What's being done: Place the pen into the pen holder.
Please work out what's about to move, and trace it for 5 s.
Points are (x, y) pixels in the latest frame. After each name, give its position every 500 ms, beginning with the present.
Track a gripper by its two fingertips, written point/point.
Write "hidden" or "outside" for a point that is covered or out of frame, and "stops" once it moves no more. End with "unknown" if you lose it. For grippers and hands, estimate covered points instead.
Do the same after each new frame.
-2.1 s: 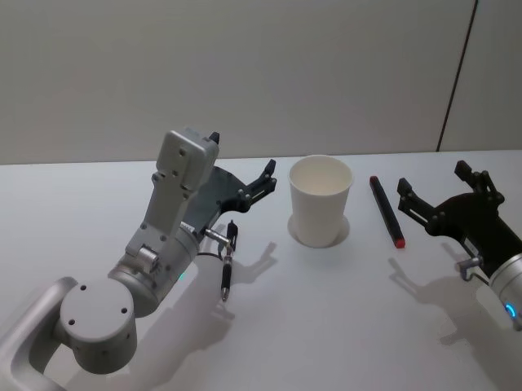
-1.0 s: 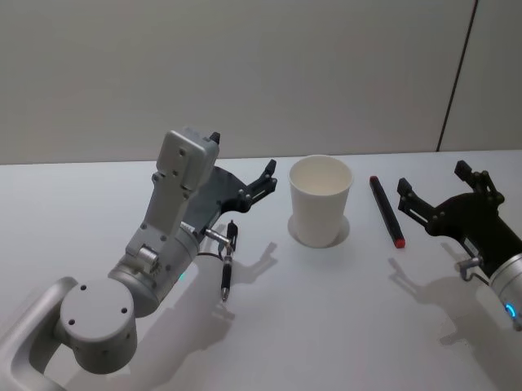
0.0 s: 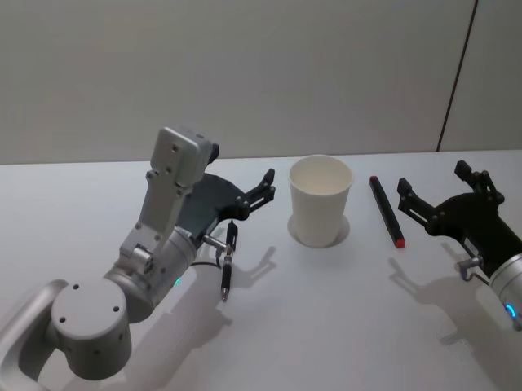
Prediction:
robot's left gripper: (218, 149)/(270, 174) (200, 162)/(254, 185) (186, 180)/(241, 201) (185, 196)/(240, 216) (193, 208)/(247, 227) (199, 219)/(253, 236) (202, 231)/(255, 246) (205, 242)/(257, 257) (204, 247)/(255, 261) (207, 251)/(257, 264) (207, 255)/(257, 268)

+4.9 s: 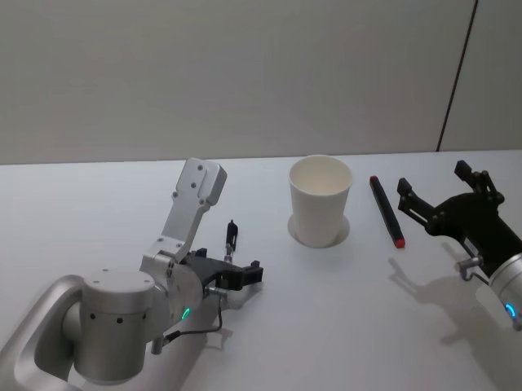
black and silver pen: (228, 261) (228, 261) (228, 261) (228, 261) (228, 259) (228, 257) (223, 257) (198, 233) (171, 198) (144, 163) (166, 151)
robot's left gripper: (207, 254)/(257, 267) (207, 256)/(255, 268) (214, 258)/(247, 267) (217, 260)/(246, 267) (219, 260)/(239, 265) (222, 262)/(231, 265) (217, 261)/(225, 263) (192, 239)/(200, 241) (156, 205)/(164, 206) (138, 171)/(147, 173) (158, 159)/(166, 161)

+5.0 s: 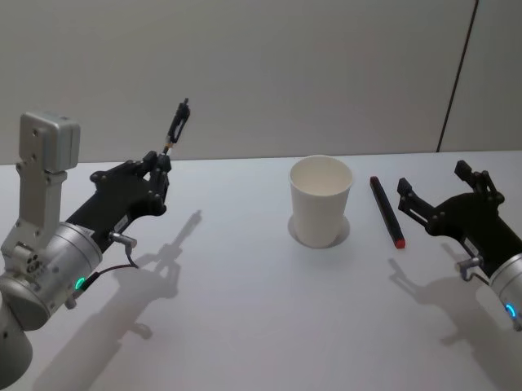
black and silver pen: (166, 151) (207, 154) (261, 169) (314, 192) (340, 203) (348, 206) stops
robot's left gripper: (158, 159)/(166, 161) (198, 161)/(206, 164) (250, 174)/(256, 179) (306, 198)/(312, 204) (330, 209)/(335, 216) (336, 212)/(342, 219) stops
robot's right gripper: (402, 183)/(457, 165) (402, 183)/(457, 165) (402, 183)/(457, 165) (402, 183)/(457, 165) (402, 183)/(457, 165) (402, 183)/(457, 165) (398, 187)/(450, 168) (395, 200)/(442, 180) (399, 211)/(436, 194) (402, 211)/(426, 199) (404, 199)/(422, 192)

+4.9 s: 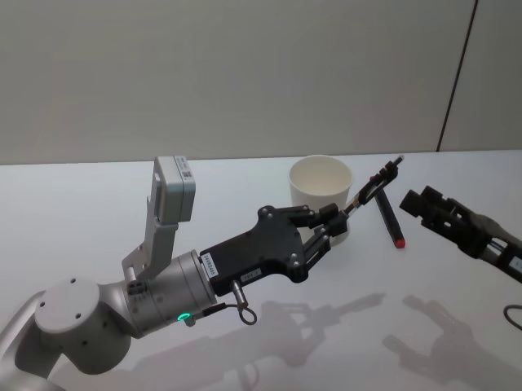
robot's right gripper: (406, 201)/(424, 193) (390, 193)/(410, 191) (364, 193)/(388, 193) (347, 184)/(376, 186) (345, 174)/(375, 177) (348, 173)/(378, 177) (359, 174)/(387, 178) (360, 177)/(388, 181) (360, 177)/(389, 181) (354, 177)/(383, 180) (350, 177)/(377, 180)

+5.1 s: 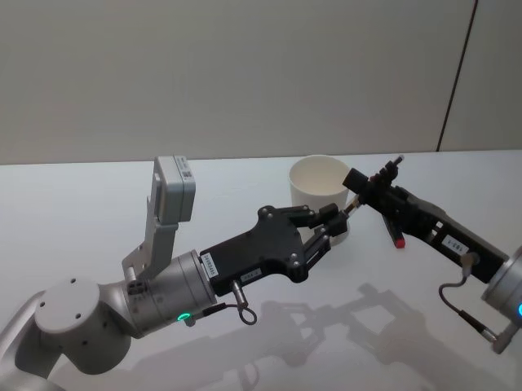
black and silver pen: (352, 207) (352, 207) (352, 203) (352, 203) (352, 203) (354, 203) (376, 198) (403, 186) (414, 159) (409, 130) (393, 118)
robot's left gripper: (339, 213)/(344, 221) (339, 213)/(344, 221) (339, 213)/(344, 221) (338, 209)/(348, 223) (332, 198)/(359, 234) (328, 193)/(362, 241) stops
robot's right gripper: (350, 177)/(375, 180) (357, 179)/(368, 180) (363, 180)/(367, 181) (363, 180)/(367, 181) (363, 180)/(367, 181) (364, 180)/(368, 180) (383, 175)/(387, 175) (419, 162)/(424, 163) (431, 137)/(436, 137) (420, 104)/(426, 102) (397, 96)/(405, 93)

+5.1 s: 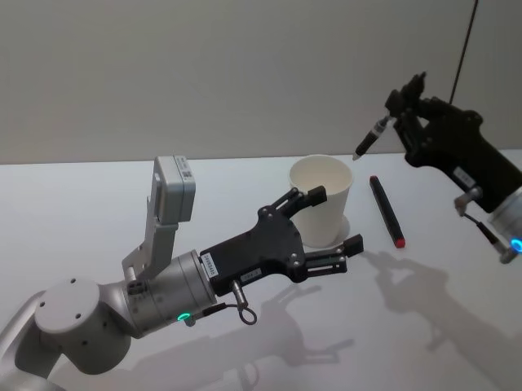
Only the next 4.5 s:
black and silver pen: (390, 116) (370, 123) (351, 130) (334, 147) (324, 183) (321, 206) stops
robot's left gripper: (328, 193)/(362, 241) (328, 193)/(362, 241) (328, 193)/(362, 241) (328, 193)/(362, 241) (328, 193)/(362, 241) (328, 193)/(362, 241) (328, 193)/(362, 241) (328, 193)/(362, 241) (317, 186)/(355, 230) (295, 173)/(338, 211)
robot's right gripper: (394, 97)/(401, 93) (369, 105)/(377, 100) (346, 112)/(354, 107) (329, 123)/(337, 118) (314, 133)/(328, 124) (299, 143)/(335, 120) (303, 134)/(352, 106) (331, 116)/(382, 91) (351, 134)/(403, 111) (390, 170)/(444, 151)

